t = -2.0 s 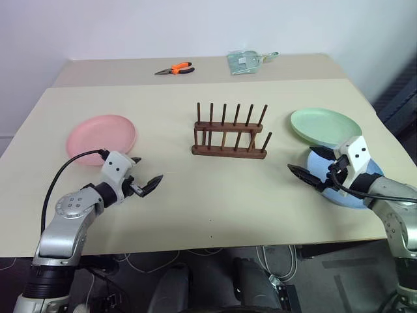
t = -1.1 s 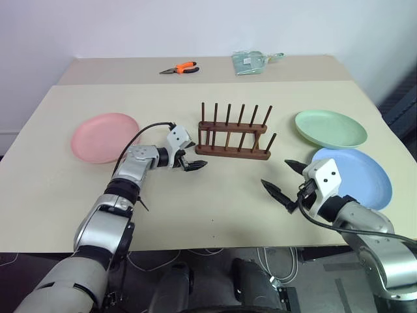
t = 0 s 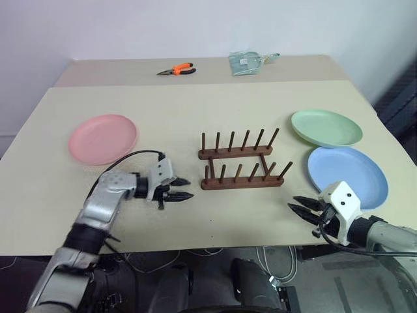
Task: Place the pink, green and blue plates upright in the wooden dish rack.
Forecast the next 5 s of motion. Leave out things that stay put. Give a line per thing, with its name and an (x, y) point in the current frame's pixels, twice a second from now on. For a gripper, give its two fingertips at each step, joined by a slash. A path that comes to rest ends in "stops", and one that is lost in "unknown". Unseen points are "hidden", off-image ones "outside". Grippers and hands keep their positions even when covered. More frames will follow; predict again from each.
wooden dish rack: (242, 164) (242, 149) (239, 141) stops
pink plate: (103, 139) (106, 138) (102, 140) (102, 139) (145, 106) (218, 65) (239, 70) (238, 69) (255, 73) (271, 77) (278, 94)
left gripper: (191, 183)/(194, 195) (207, 168)/(210, 174) (161, 147)/(170, 146) (95, 142)/(102, 144) (115, 114)/(119, 117) (175, 63)/(178, 66) (196, 61)/(199, 64) (194, 69)/(196, 73) (200, 102)/(207, 114) (207, 136)/(217, 155) (218, 152)/(227, 170)
right gripper: (287, 203)/(293, 197) (272, 176)/(277, 172) (254, 180)/(267, 164) (242, 177)/(257, 156) (240, 156)/(257, 129) (237, 124)/(251, 91) (237, 123)/(243, 90) (242, 127)/(248, 95) (255, 114)/(261, 96) (269, 101)/(274, 96) (293, 100)/(305, 95)

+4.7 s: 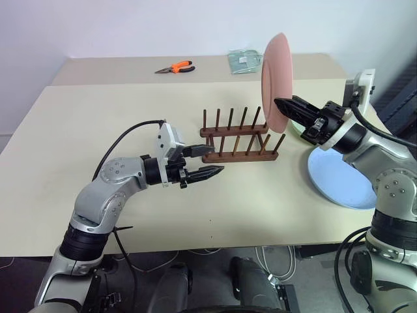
pink plate: (277, 83) (278, 101) (279, 119) stops
green plate: (326, 128) (326, 128) (326, 128) (330, 124) (349, 78) (350, 21) (292, 68) (254, 114) (250, 118) stops
blue plate: (347, 177) (347, 177) (347, 177) (348, 176) (349, 176) (349, 177) (349, 177) (349, 177) (352, 179) (355, 175) (288, 85)
left gripper: (215, 149)/(225, 167) (220, 154)/(229, 172) (224, 159)/(233, 178) (223, 163)/(233, 182) (214, 159)/(224, 178) (191, 152)/(202, 169) (183, 150)/(194, 165) (187, 148)/(199, 164) (202, 152)/(212, 169) (210, 152)/(221, 170) (182, 152)/(193, 167)
right gripper: (274, 100)/(278, 98) (305, 100)/(324, 94) (337, 101)/(369, 89) (334, 140)/(348, 131) (351, 95)/(357, 91) (352, 26)/(357, 25) (291, 66)/(295, 65) (262, 114)/(272, 109) (324, 144)/(351, 128) (328, 179)/(332, 174) (284, 67)/(289, 65)

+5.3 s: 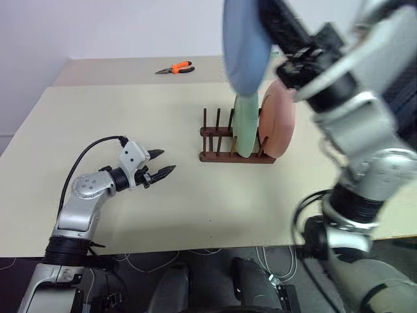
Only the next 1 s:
blue plate: (248, 31) (216, 86) (212, 117)
right gripper: (258, 0)/(263, 0) (214, 56)/(218, 54) (210, 67)/(216, 64)

